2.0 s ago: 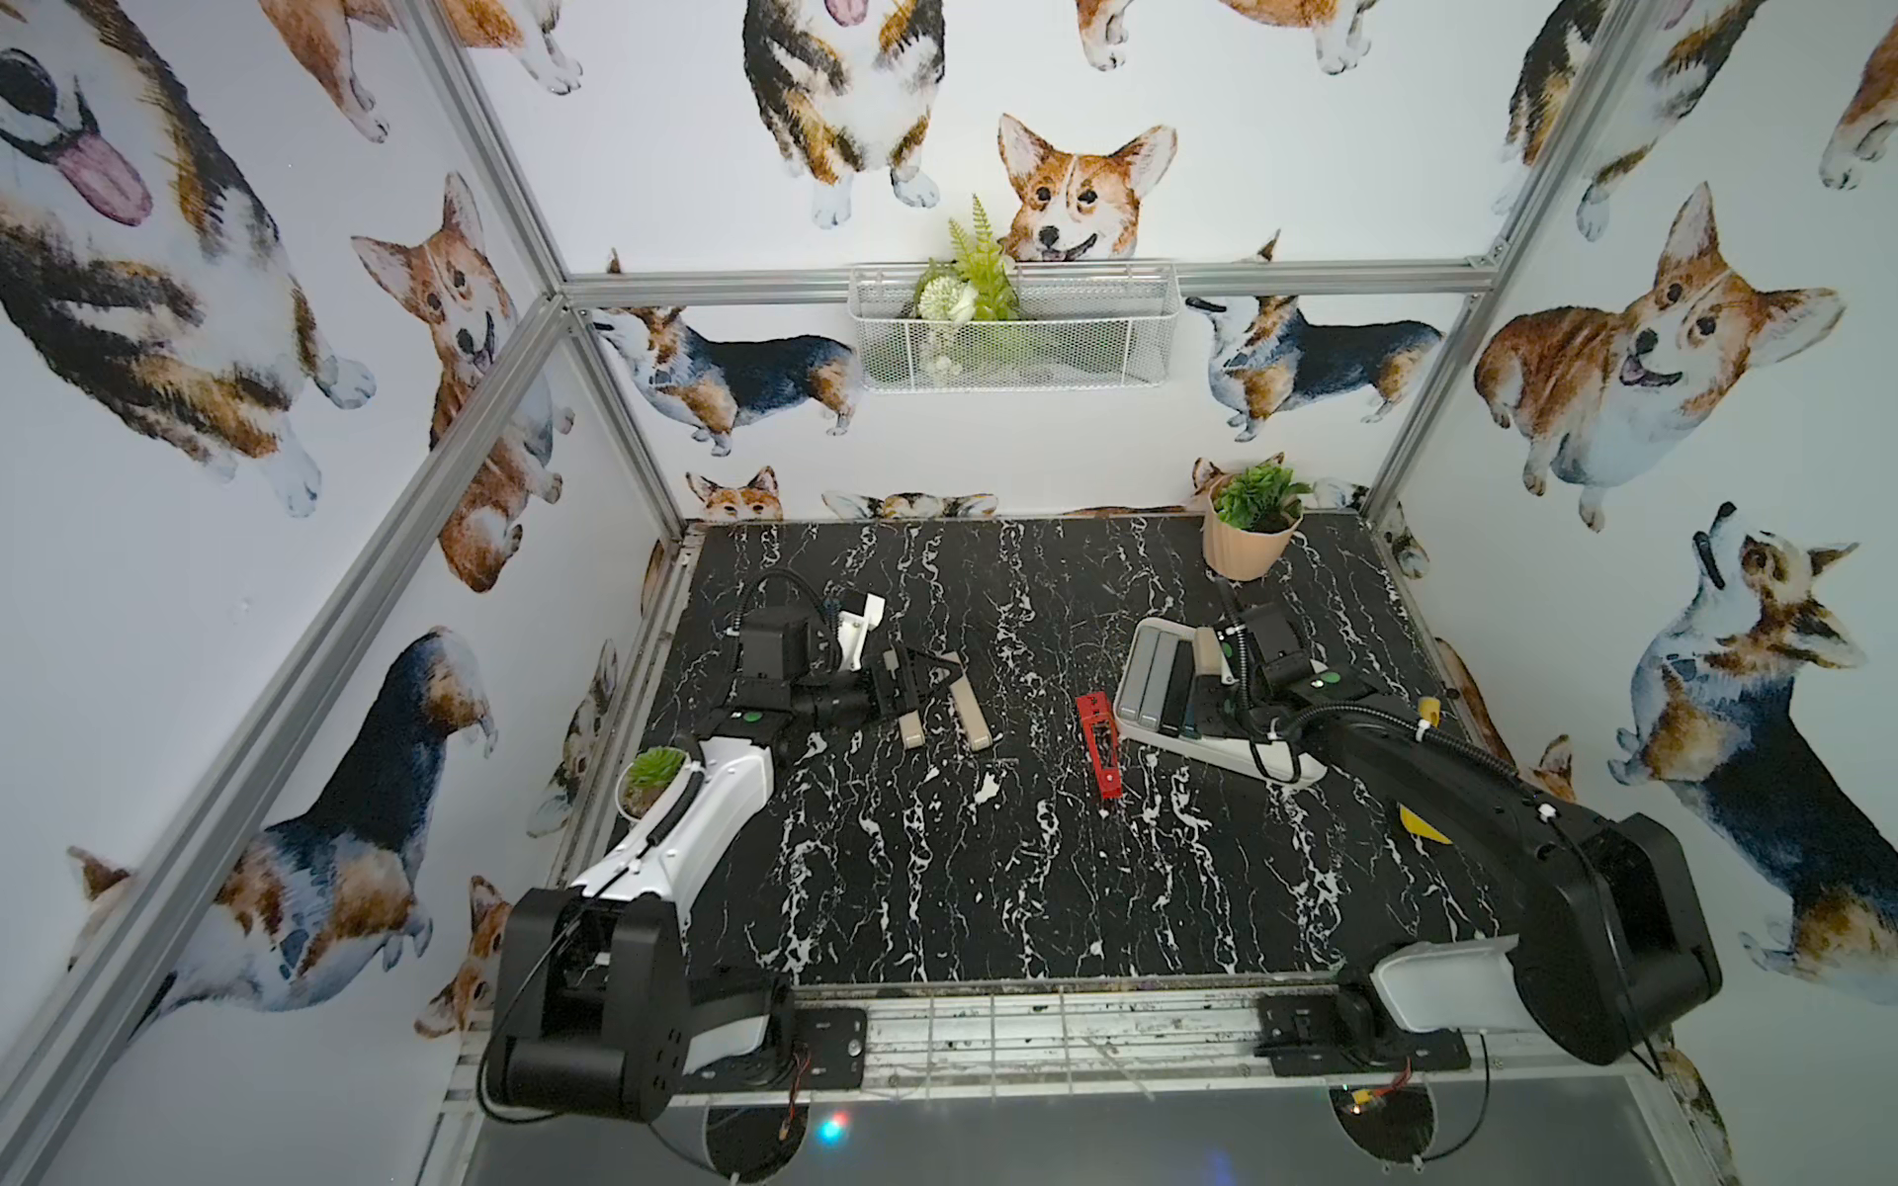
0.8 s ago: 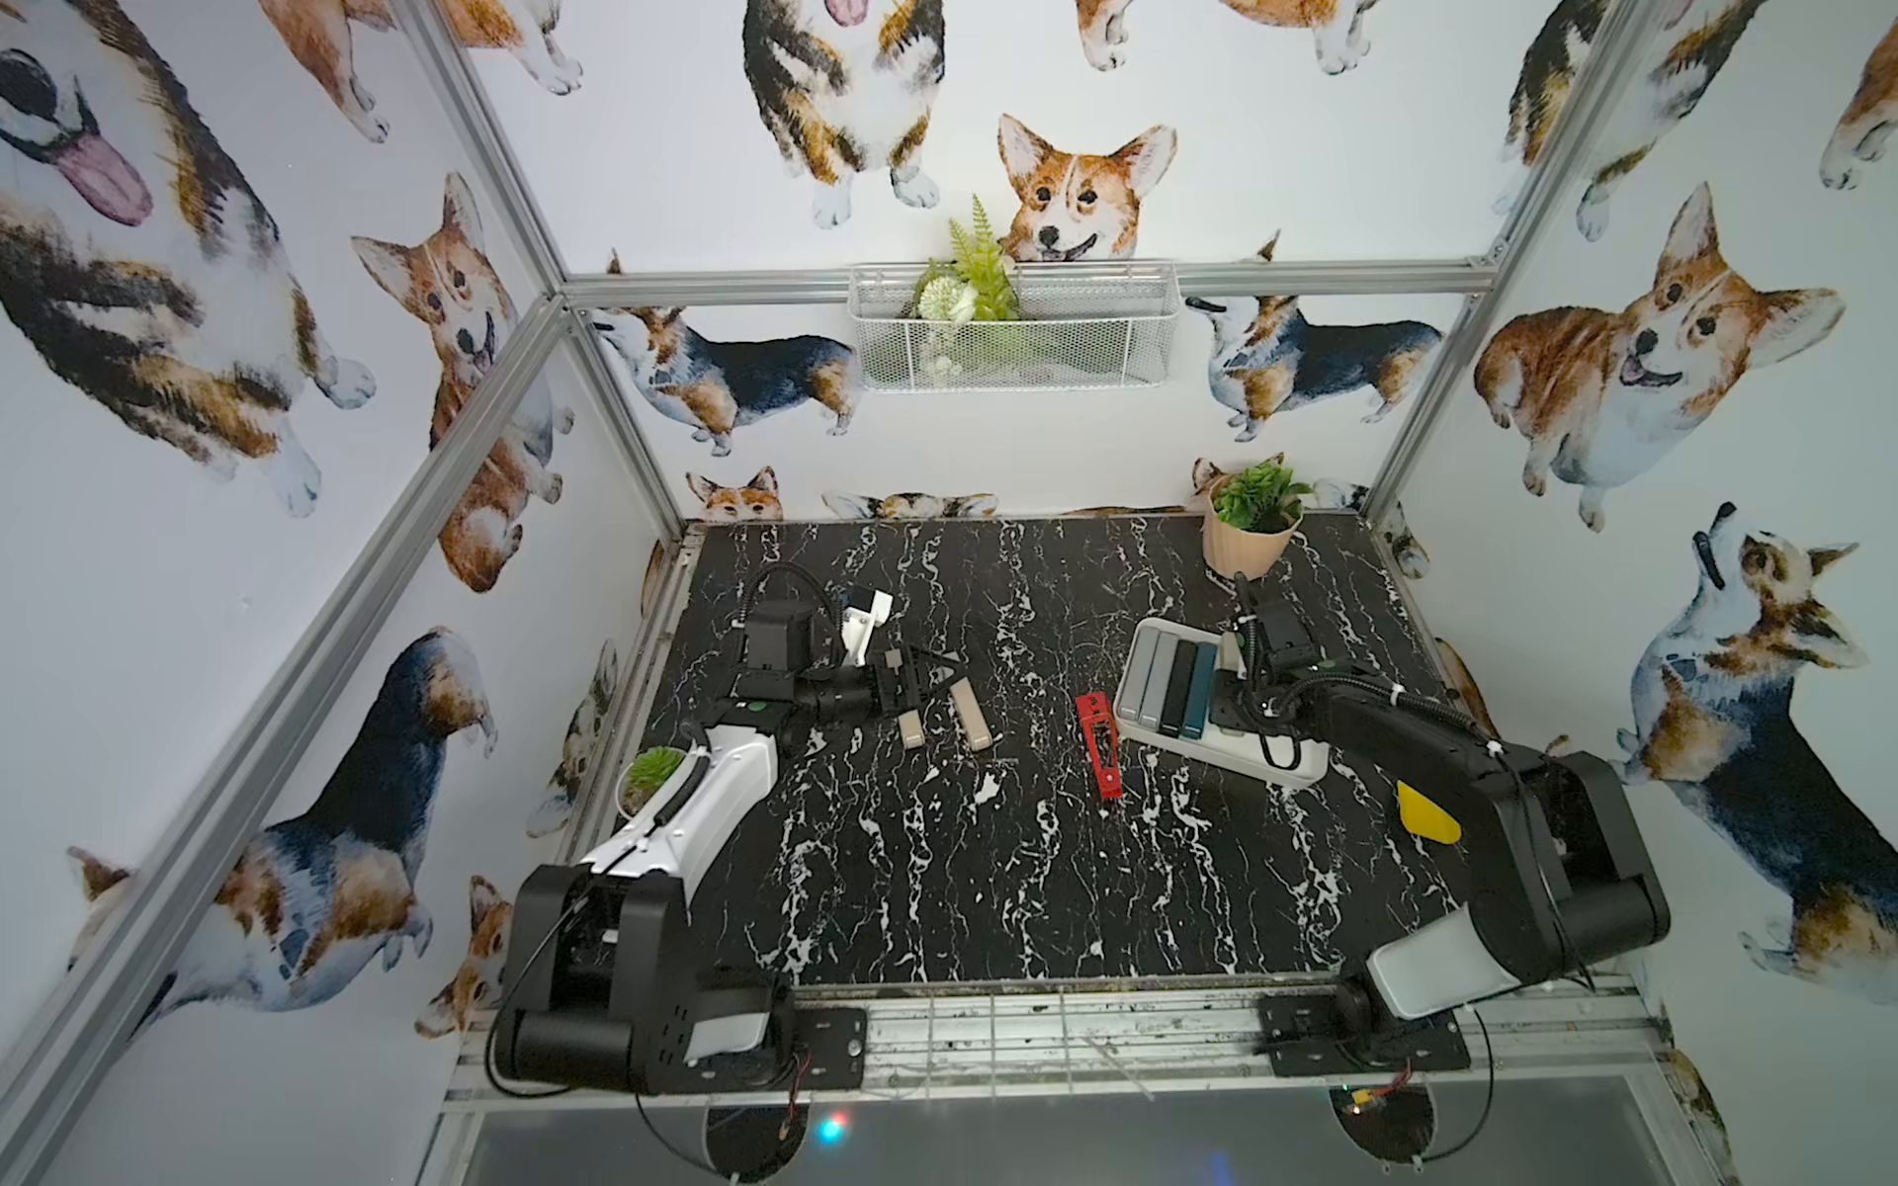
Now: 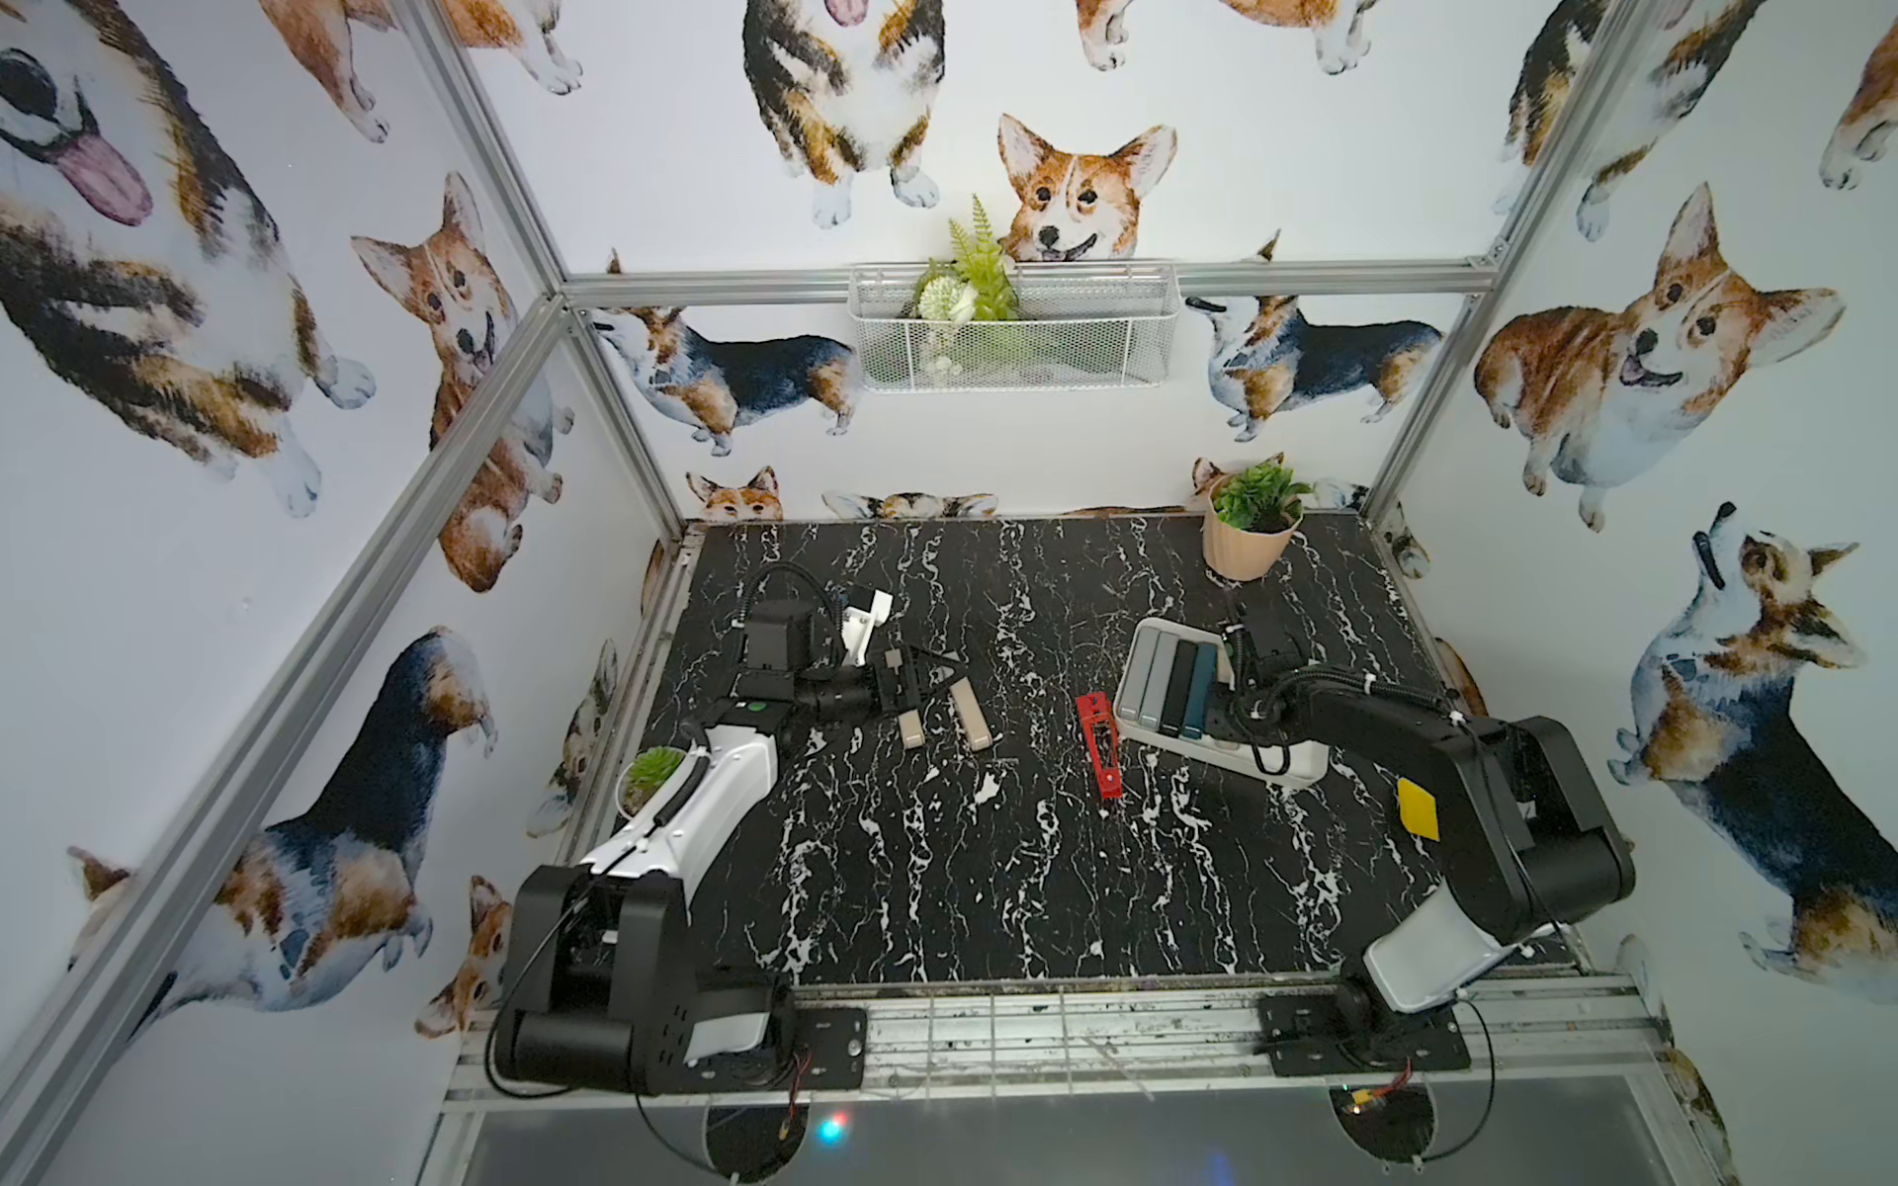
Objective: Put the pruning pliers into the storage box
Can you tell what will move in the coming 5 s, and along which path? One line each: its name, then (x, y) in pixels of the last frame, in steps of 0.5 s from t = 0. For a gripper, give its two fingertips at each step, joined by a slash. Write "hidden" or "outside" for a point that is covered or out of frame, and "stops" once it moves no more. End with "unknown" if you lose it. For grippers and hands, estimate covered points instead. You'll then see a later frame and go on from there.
right gripper: (1207, 729)/(1234, 732) (1204, 729)/(1231, 732) (1204, 726)/(1231, 729) (1208, 715)/(1237, 718) (1225, 715)/(1245, 718) (1222, 714)/(1242, 718) (1216, 712)/(1237, 718) (1213, 711)/(1234, 717) (1218, 705)/(1239, 711) (1204, 699)/(1228, 705) (1119, 689)/(1143, 692)

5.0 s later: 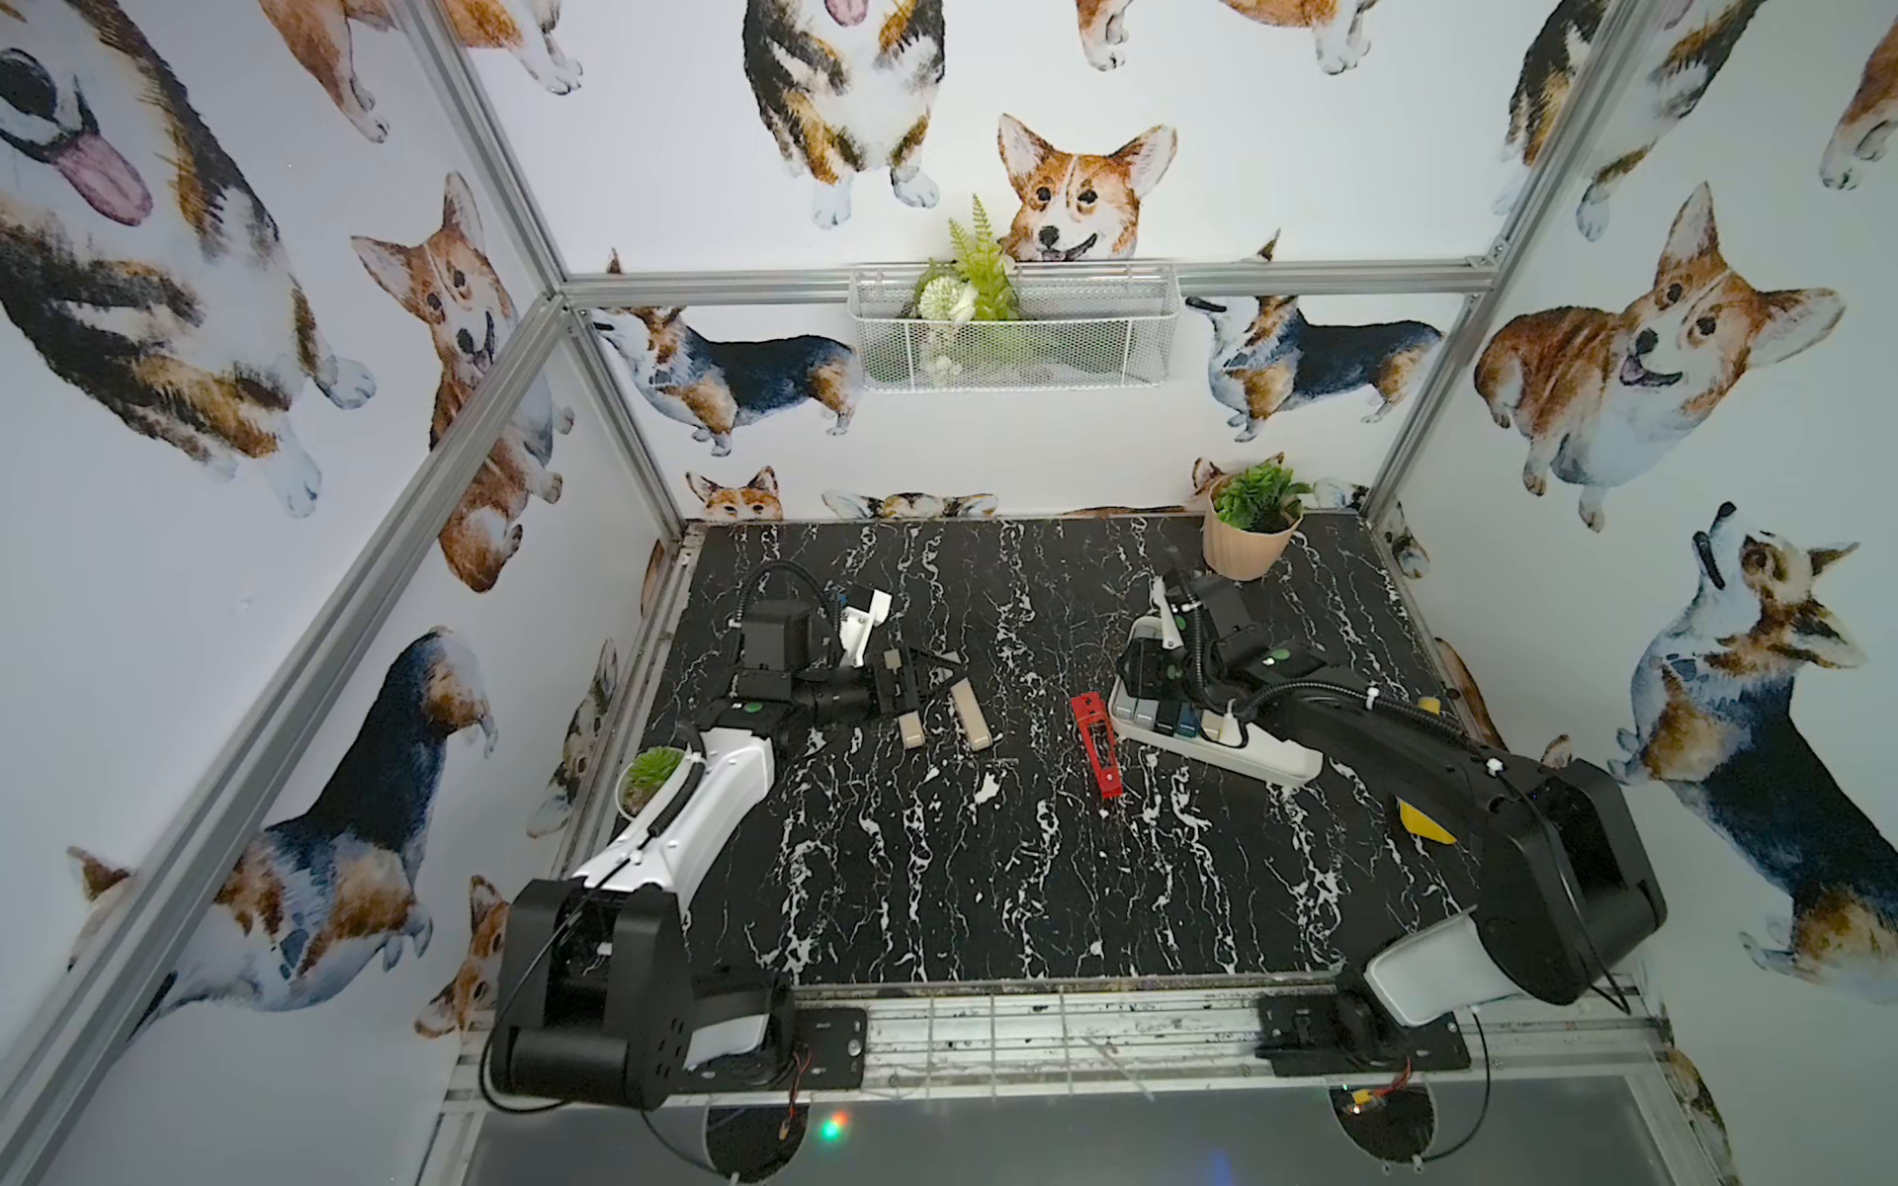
beige pruning pliers: (964, 700) (964, 700) (964, 700) (964, 700) (964, 700) (964, 700) (965, 700) (967, 700) (982, 697) (1002, 694) (1044, 681)
left gripper: (964, 670)/(952, 655) (958, 676)/(946, 661) (940, 682)/(928, 667) stops
right gripper: (1124, 688)/(1148, 691) (1047, 706)/(1074, 703) (1002, 715)/(1029, 709) (973, 723)/(1002, 715) (959, 726)/(989, 718) (956, 726)/(985, 718) (956, 726)/(985, 718) (958, 726)/(985, 718) (976, 729)/(1002, 720) (999, 723)/(1026, 715) (1038, 718)/(1065, 710)

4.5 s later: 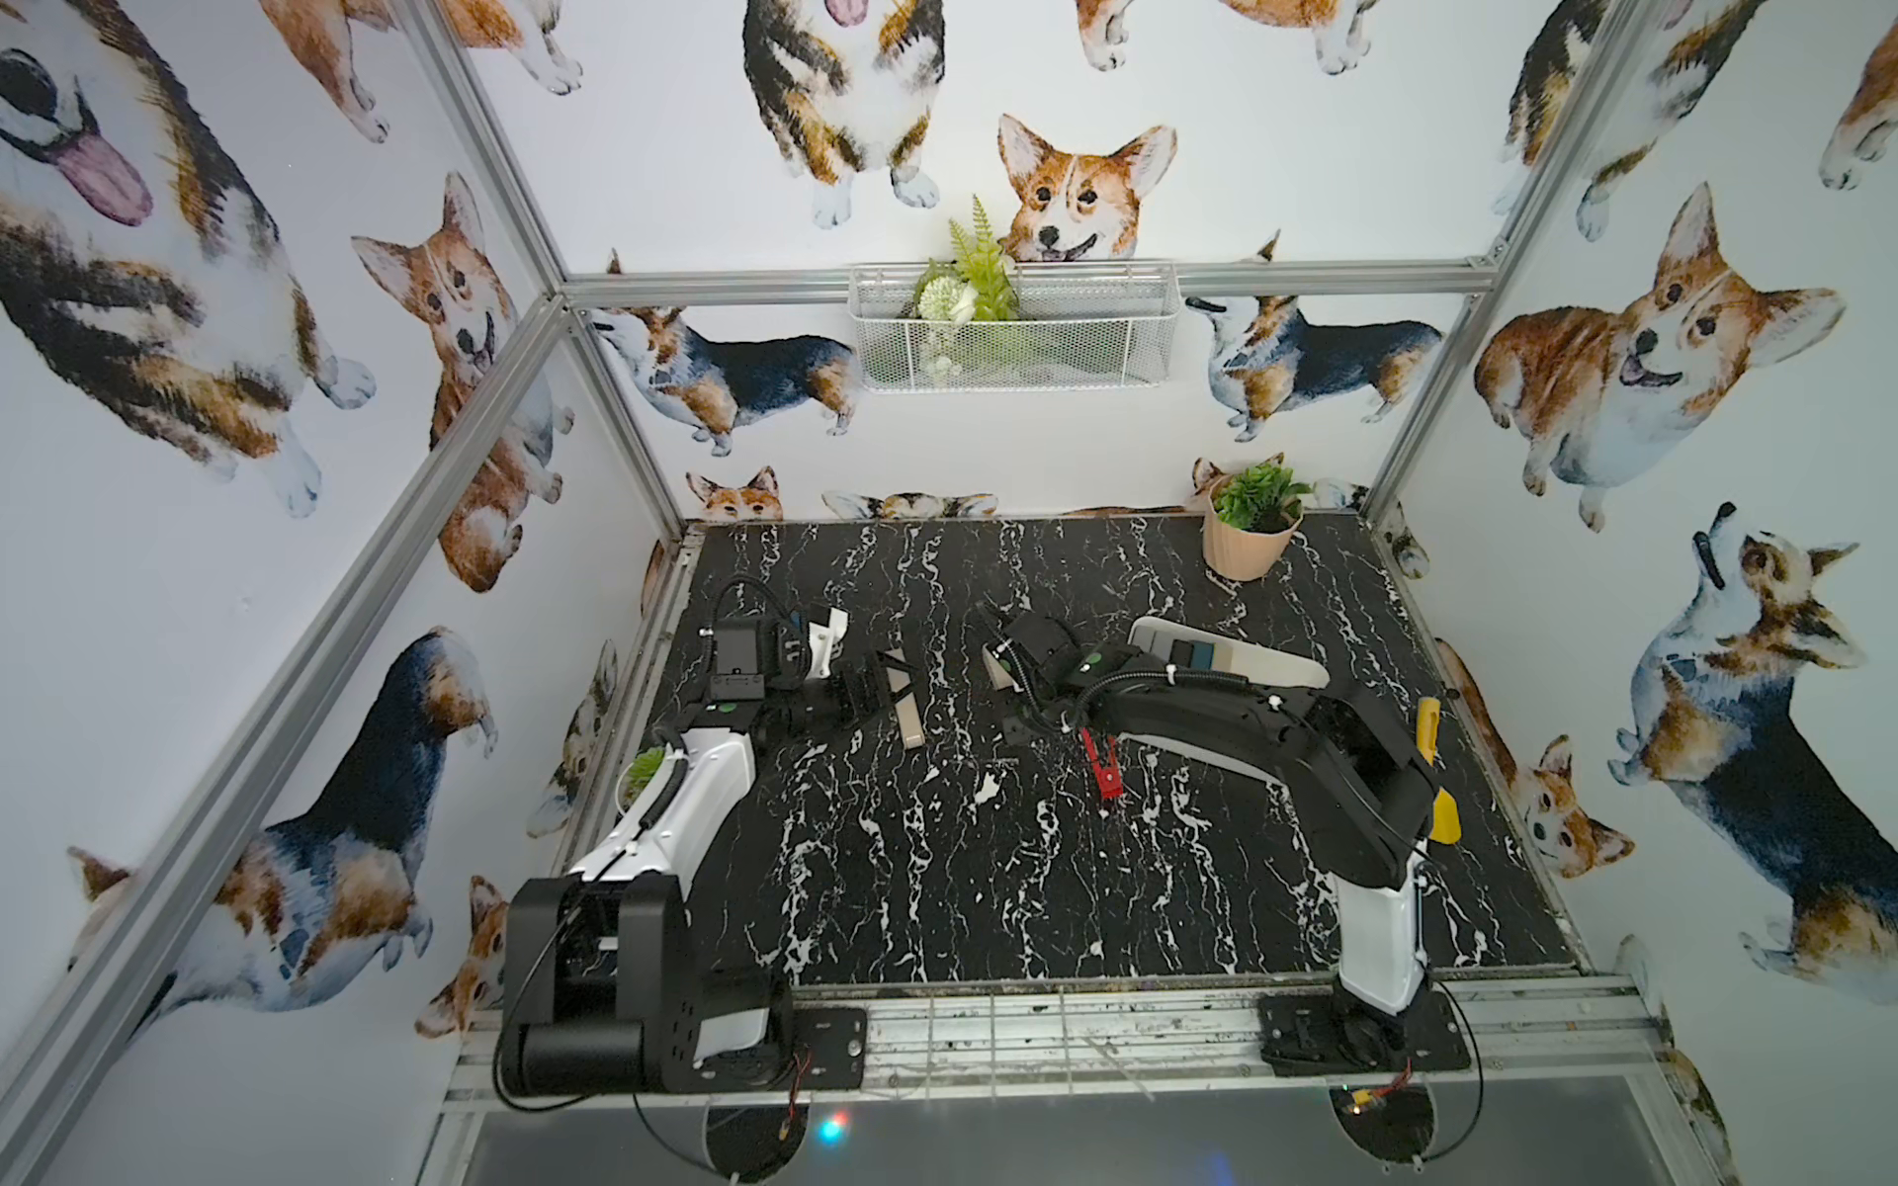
beige pruning pliers: (1008, 691) (1047, 680) (1085, 670) (1122, 670) (1174, 676) (1219, 685) (1236, 690) stops
right gripper: (1002, 723)/(1029, 715) (1041, 718)/(1068, 710) (1079, 712)/(1106, 706) (1109, 712)/(1139, 709) (1159, 720)/(1189, 720) (1204, 723)/(1231, 725) (1221, 726)/(1248, 729) stops

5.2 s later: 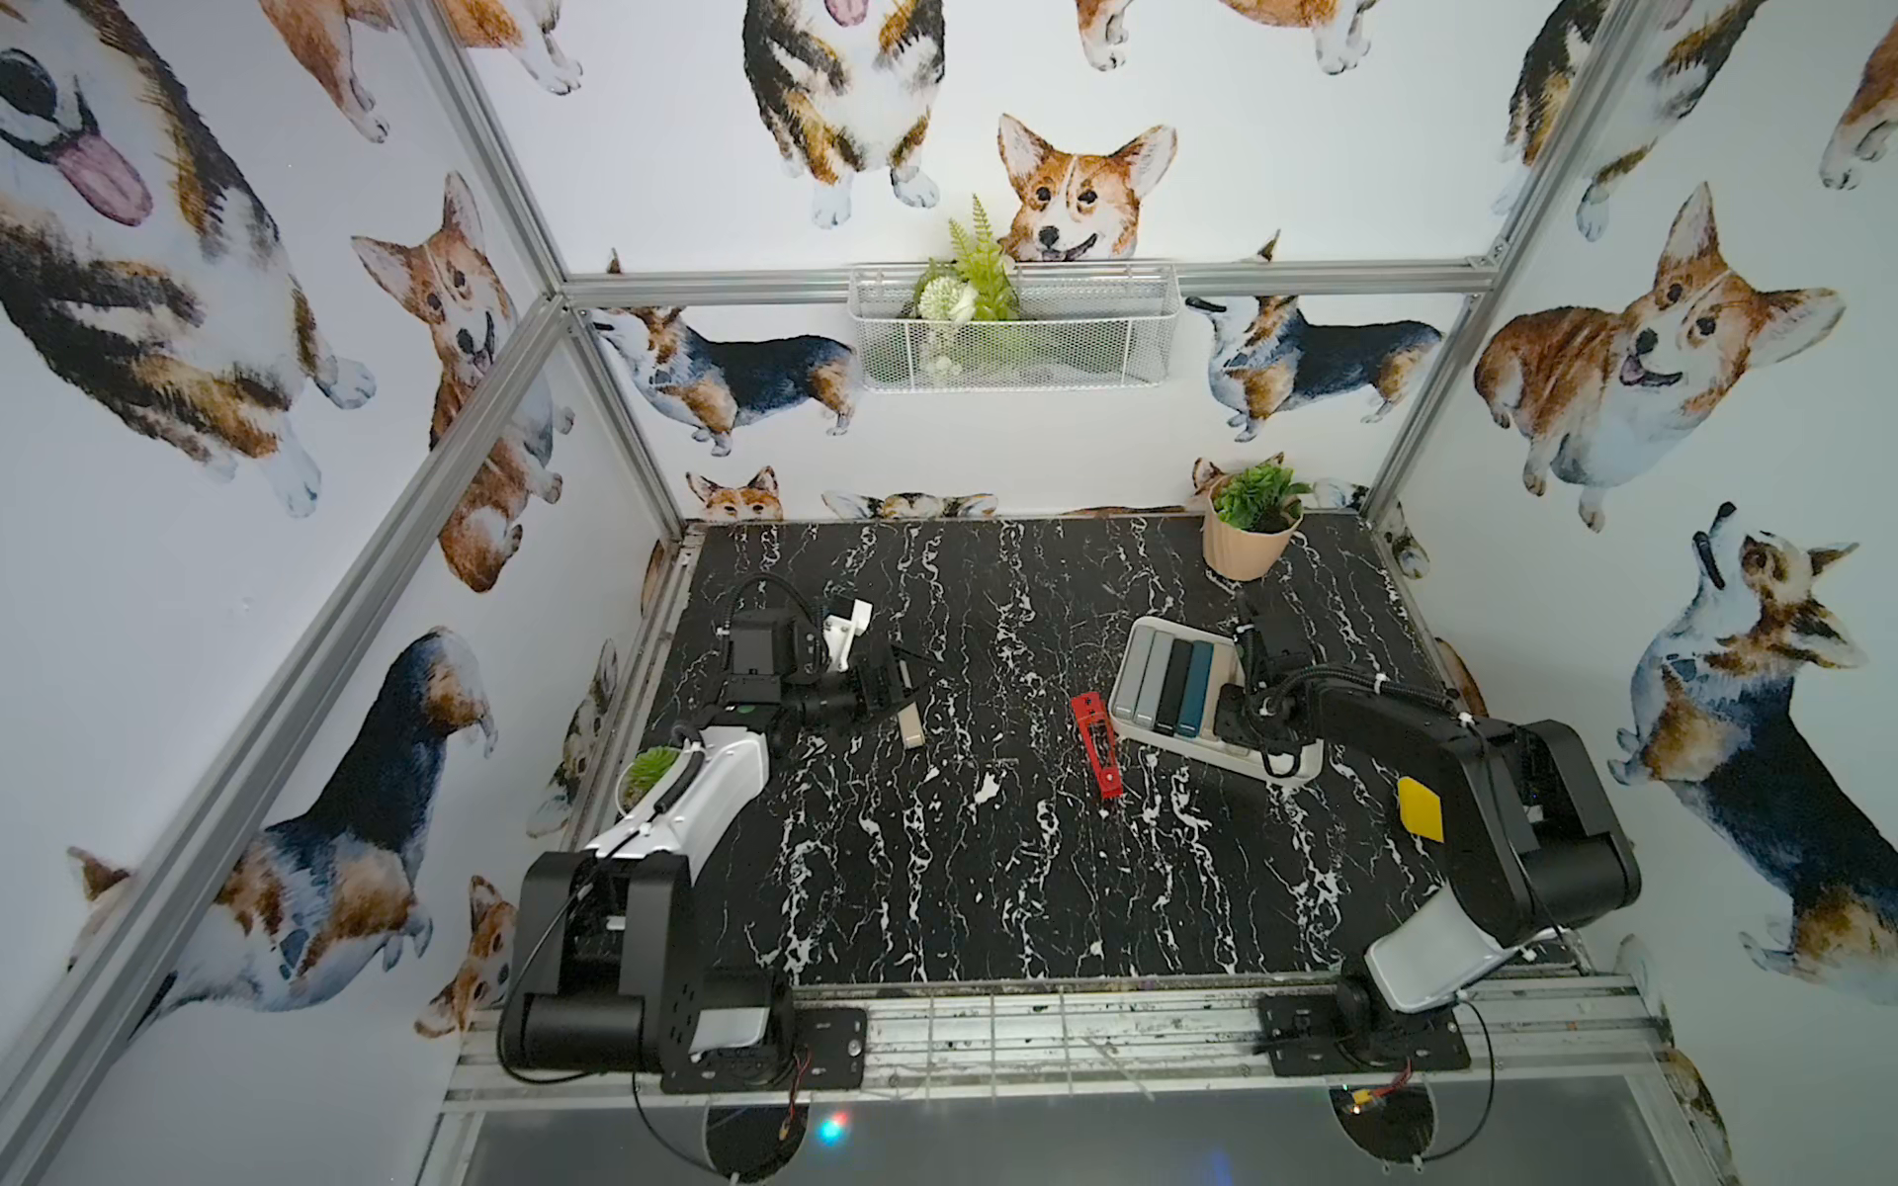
right gripper: (1213, 732)/(1240, 735) (1213, 732)/(1240, 735) (1217, 728)/(1245, 731) (1222, 723)/(1252, 726) (1228, 715)/(1254, 718) (1241, 718)/(1262, 723) stops

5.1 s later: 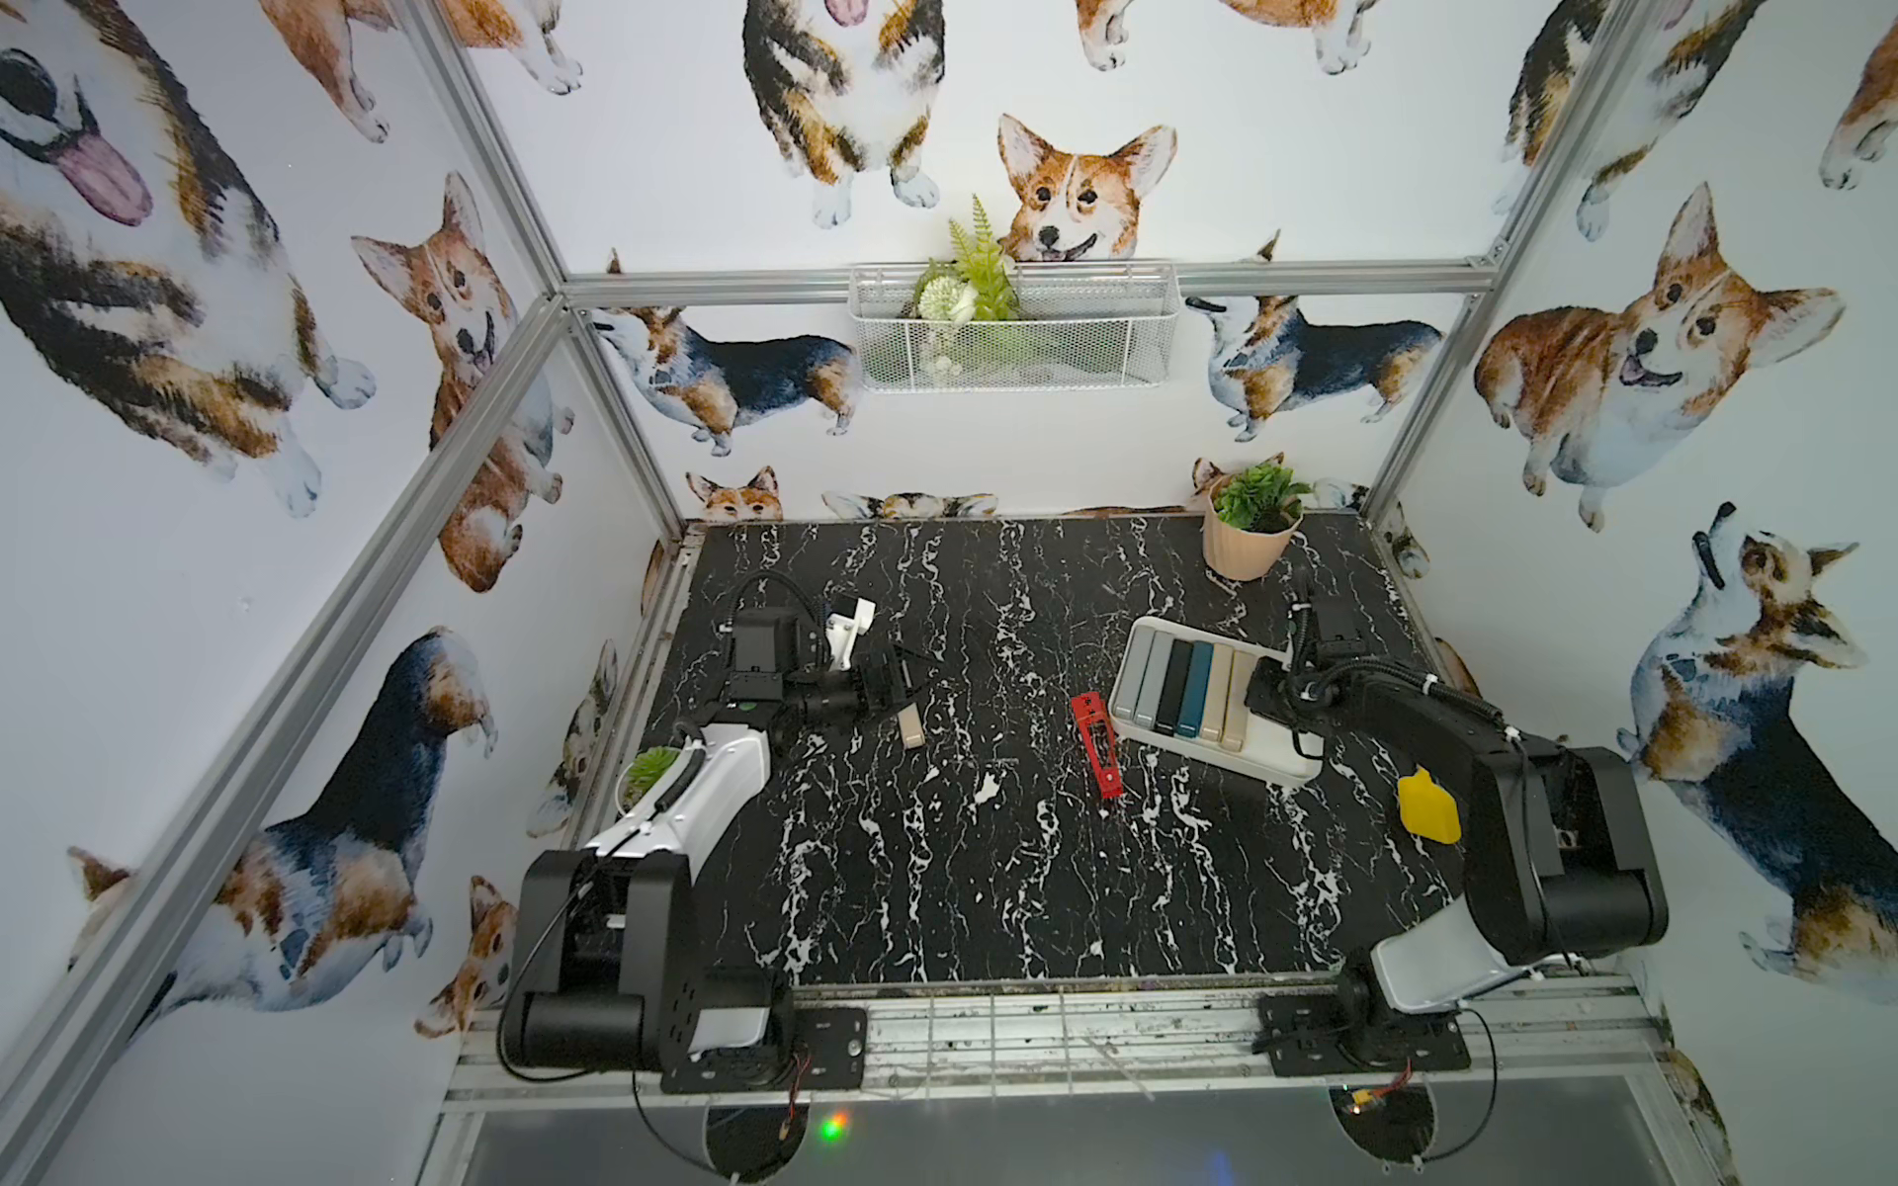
beige pruning pliers: (905, 697) (905, 697) (905, 697) (905, 697) (905, 697) (905, 697) (905, 697) (906, 697) (914, 698) (941, 696) (998, 685)
left gripper: (943, 673)/(931, 658) (941, 675)/(929, 661) (924, 677)/(914, 663) (902, 680)/(893, 665) (877, 683)/(865, 668) (863, 685)/(851, 670) (863, 687)/(851, 672) (863, 688)/(851, 673) (864, 686)/(853, 672) (869, 681)/(858, 667) (881, 672)/(869, 658)
right gripper: (1245, 706)/(1266, 712) (1217, 696)/(1241, 702) (1128, 691)/(1153, 693) (1021, 690)/(1048, 687) (945, 703)/(972, 697) (902, 720)/(931, 715) (896, 726)/(923, 720) (899, 726)/(924, 720) (909, 728)/(934, 720) (936, 727)/(963, 718) (995, 719)/(1021, 710)

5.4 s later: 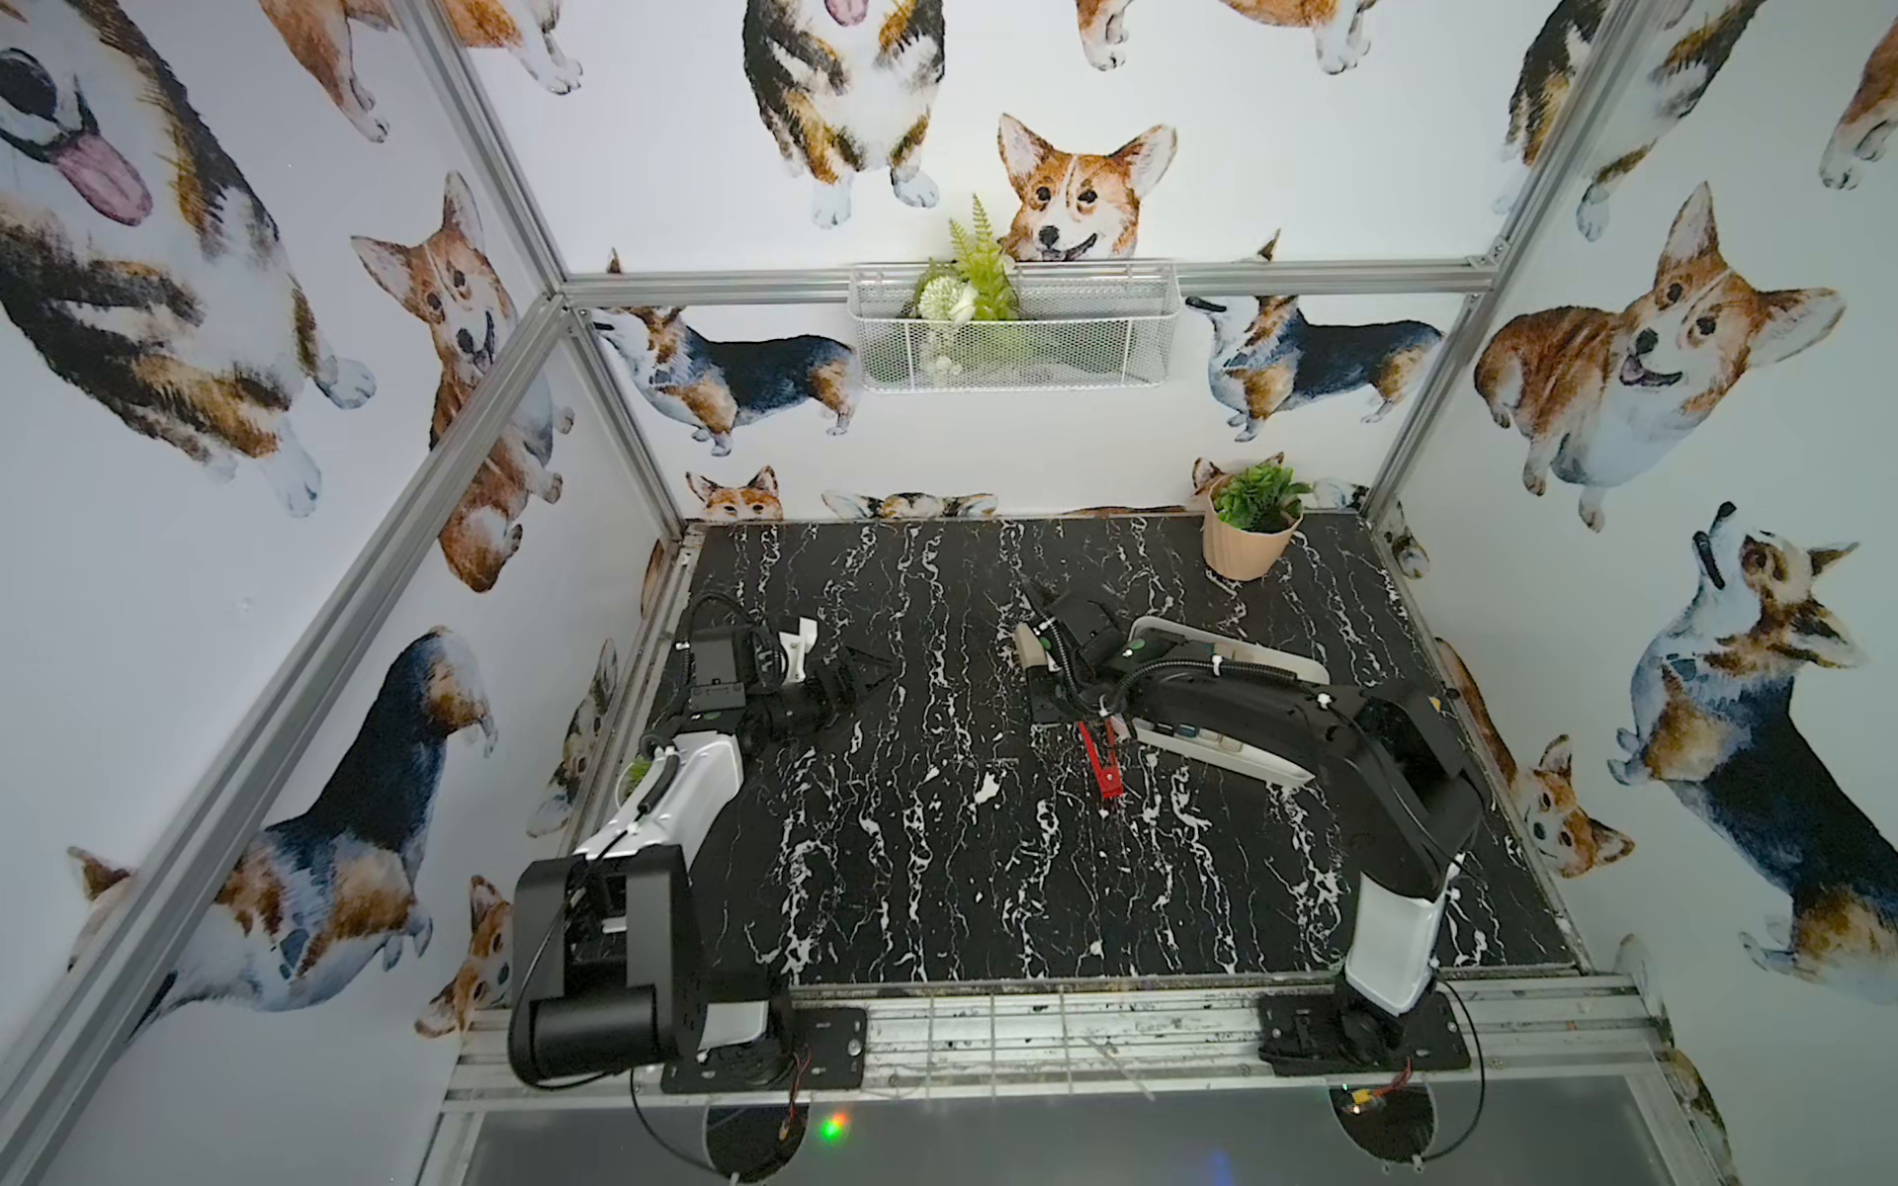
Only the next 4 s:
beige pruning pliers: (1041, 673) (1118, 662) (1184, 665) (1234, 673) (1261, 689) stops
left gripper: (893, 670)/(881, 655) (906, 673)/(894, 659) (914, 676)/(902, 662) (917, 679)/(905, 664) (920, 679)/(908, 664) (923, 679)/(911, 664) (934, 673)/(922, 659) (987, 655)/(976, 640) (1041, 646)/(1034, 632)
right gripper: (1035, 712)/(1062, 706) (1108, 703)/(1136, 701) (1170, 707)/(1199, 707) (1219, 714)/(1248, 717) (1243, 725)/(1270, 731) stops

